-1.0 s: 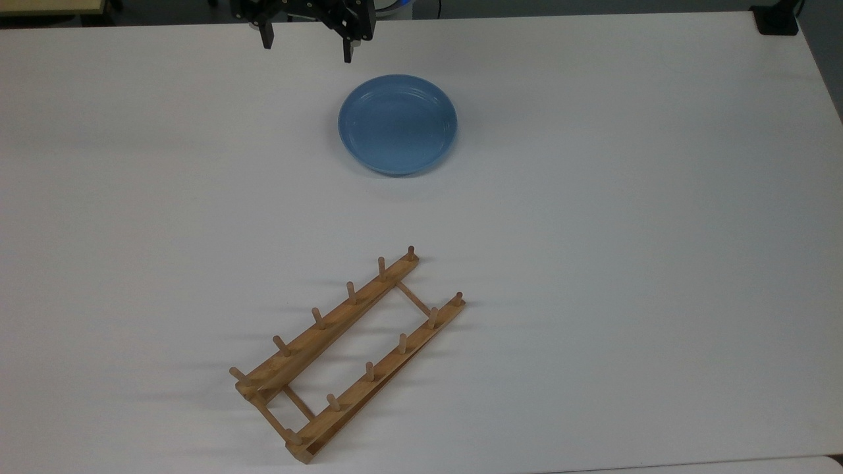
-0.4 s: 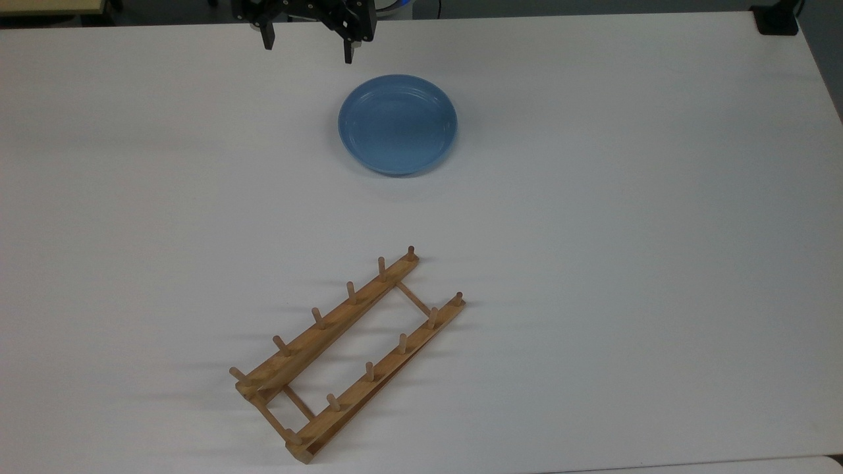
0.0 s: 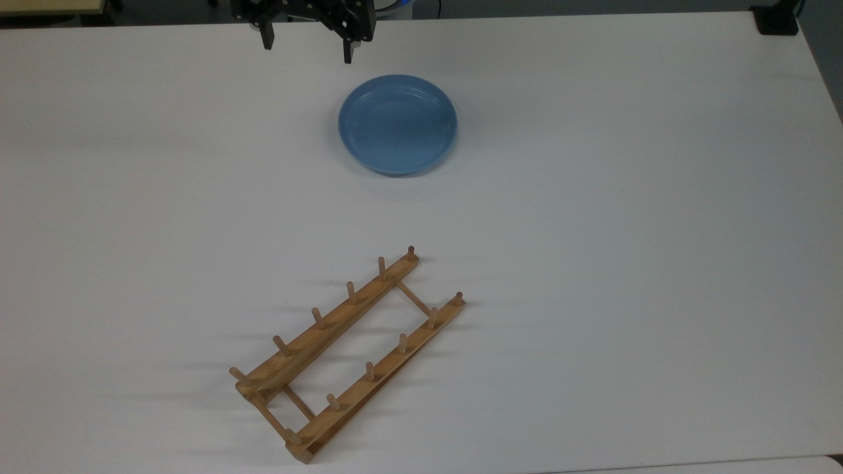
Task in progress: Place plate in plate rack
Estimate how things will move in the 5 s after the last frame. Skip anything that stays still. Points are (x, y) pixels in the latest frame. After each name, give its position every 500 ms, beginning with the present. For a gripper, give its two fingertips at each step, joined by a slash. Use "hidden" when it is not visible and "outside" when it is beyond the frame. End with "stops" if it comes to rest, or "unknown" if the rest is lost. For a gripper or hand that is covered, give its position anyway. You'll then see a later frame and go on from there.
blue plate: (398, 125) (398, 125) (398, 125) (398, 125) (398, 125) (397, 125) (390, 128) (385, 146) (390, 183) (362, 239) (325, 297)
gripper: (273, 45)/(345, 57) (272, 45)/(344, 57) (282, 69)/(351, 60) (300, 105)/(354, 87) (311, 141)/(348, 126) (327, 148)/(351, 137) (338, 143)/(341, 142) (322, 151)/(325, 150) (314, 163)/(318, 163) (282, 187)/(286, 189) (253, 230)/(257, 233)

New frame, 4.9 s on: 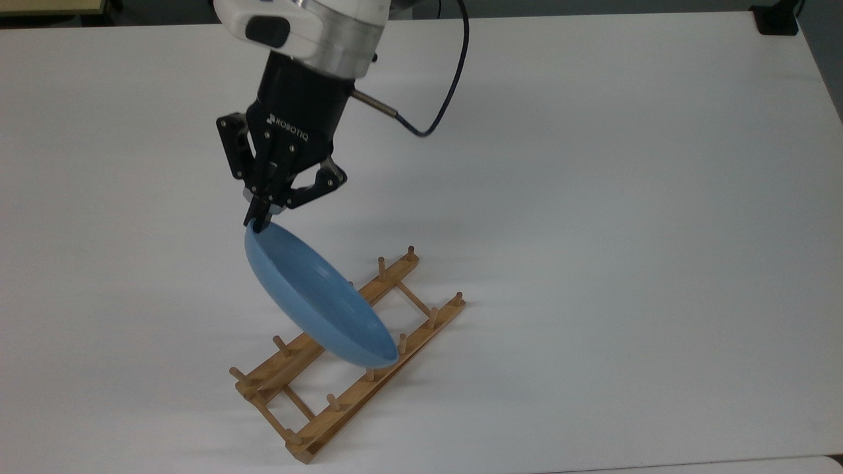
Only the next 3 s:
blue plate: (321, 294) (356, 324) (361, 329) (357, 323) stops
gripper: (253, 224)/(257, 226) (291, 264)/(294, 266) (303, 274)/(310, 277) (294, 254)/(352, 282) (308, 204)/(377, 235) (314, 101)/(389, 108) (272, 45)/(345, 48)

